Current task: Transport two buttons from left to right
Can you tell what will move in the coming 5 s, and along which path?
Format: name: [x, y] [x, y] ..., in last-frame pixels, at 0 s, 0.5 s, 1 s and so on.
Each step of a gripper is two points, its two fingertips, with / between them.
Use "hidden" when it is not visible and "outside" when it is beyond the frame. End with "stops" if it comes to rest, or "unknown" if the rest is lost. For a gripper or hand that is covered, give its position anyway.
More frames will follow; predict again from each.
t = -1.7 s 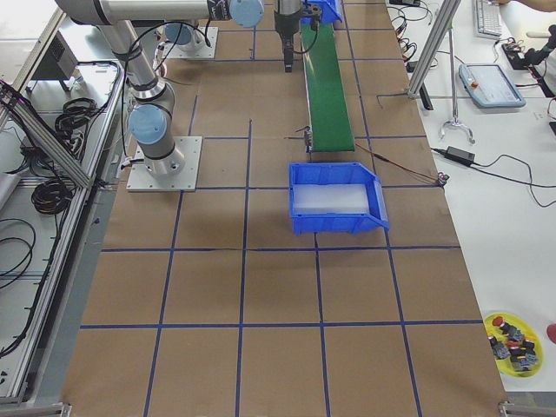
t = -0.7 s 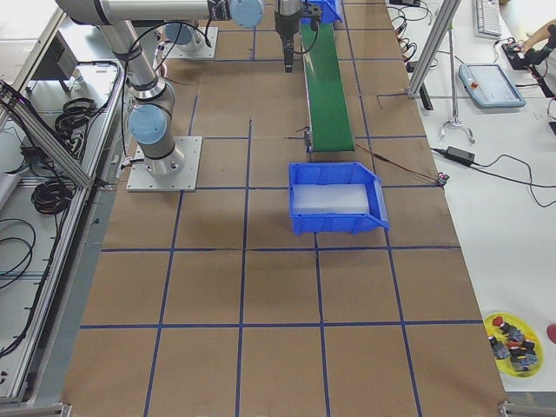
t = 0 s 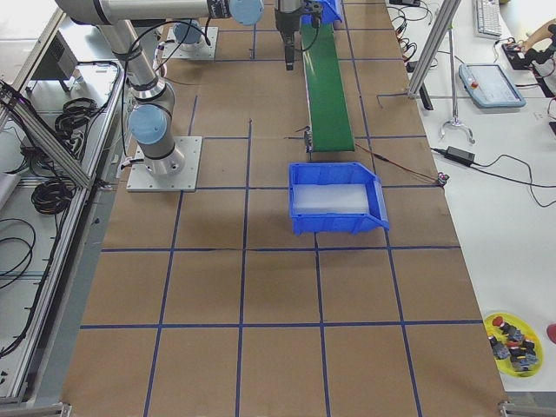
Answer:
robot's left gripper: outside outside outside outside outside/[293, 8] [292, 7]/[292, 15] [291, 7]/[291, 16] [292, 9]/[292, 13] outside outside outside

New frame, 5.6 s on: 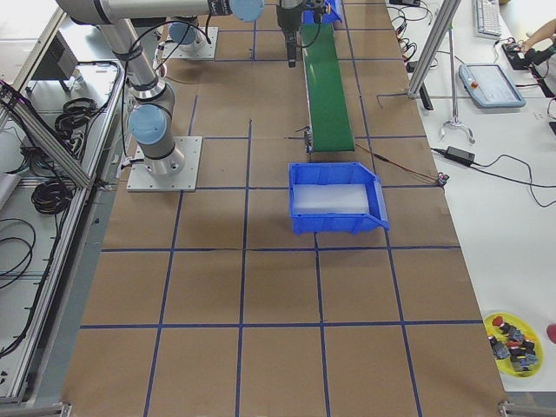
yellow-capped push button: hidden hidden [320, 36] [321, 39] [321, 42] [321, 45] [322, 48] [323, 51] [323, 54] [324, 57] [324, 60]
robot's left gripper: [319, 11]/[319, 16] [320, 32]/[320, 36] [319, 35]/[319, 40] [322, 22]/[322, 32] outside/[314, 5] outside outside outside outside outside/[311, 3] [311, 3]/[312, 12]

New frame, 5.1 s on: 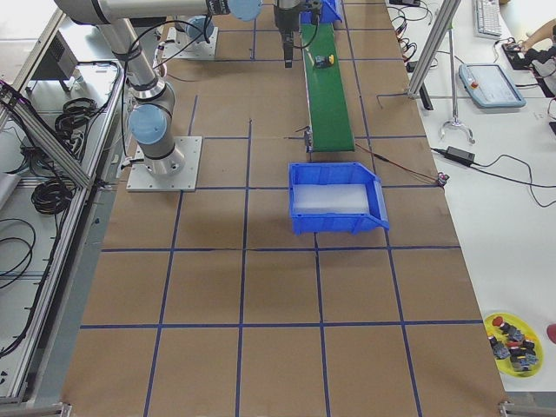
yellow-capped push button: [324, 61] [324, 64] [325, 68] [326, 71] [326, 75] [327, 78] [327, 81] [328, 84] [329, 88] [330, 92] [330, 95]
robot's left gripper: [311, 3]/[312, 12] [312, 6]/[313, 15] [314, 8]/[314, 13] [316, 3]/[316, 7] outside outside outside [319, 9]/[319, 13] [321, 23]/[321, 27] [319, 29]/[318, 34] [321, 26]/[320, 33]

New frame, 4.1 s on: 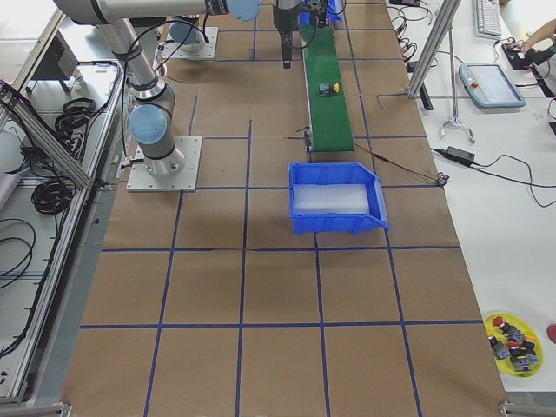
yellow-capped push button: [329, 89] [330, 92] [330, 96] [330, 100] [331, 103] [332, 107] [333, 110] [335, 112] [335, 122] [333, 145] [324, 171]
robot's left gripper: [321, 24]/[321, 29] [319, 30]/[318, 34] [322, 24]/[321, 31] [322, 2]/[322, 12] outside outside stops
robot's right gripper: [287, 52]/[287, 68] [286, 53]/[287, 70] [295, 60]/[296, 77] [316, 73]/[318, 90] [334, 88]/[336, 105] [334, 95]/[336, 111] [330, 103]/[332, 119] [330, 111]/[331, 122] [338, 110]/[339, 118] [333, 137]/[335, 146] [320, 172]/[322, 182]

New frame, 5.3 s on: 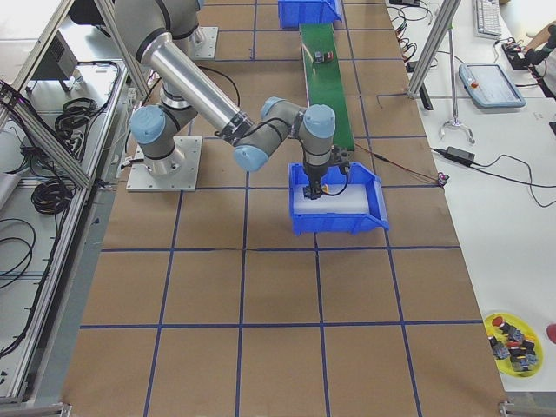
yellow-capped push button: [315, 190] [317, 198] [319, 204] stops
red-capped push button: [323, 57] [324, 60] [324, 64] [325, 67] [326, 70] [327, 74] [327, 77] [328, 81] [328, 85] [329, 89] [329, 92]
robot's right gripper: [313, 189]/[315, 199] [312, 196]/[314, 206] [316, 194]/[319, 211] [325, 178]/[328, 200] [336, 124]/[339, 145] [331, 68]/[332, 85] [330, 61]/[330, 77] [339, 78]/[339, 93] [341, 85]/[342, 101] stops

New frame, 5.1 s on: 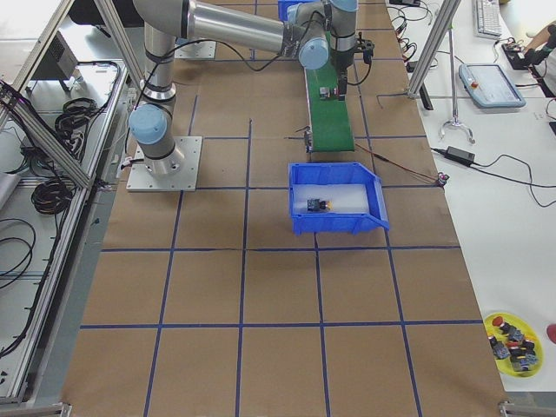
red-capped push button: [329, 93] [330, 97] [330, 100] [331, 104] [332, 108] [333, 112] [338, 114] [347, 116] [354, 121] [354, 152] [353, 184]
robot's right gripper: [341, 84]/[341, 100] [340, 85]/[340, 101] [339, 85]/[339, 101] [338, 88]/[337, 104] [331, 92]/[331, 107] [327, 100]/[327, 116] [327, 110]/[327, 124] [338, 114]/[338, 122] [351, 122]/[352, 131] [348, 175]/[350, 185] [349, 190]/[351, 200]

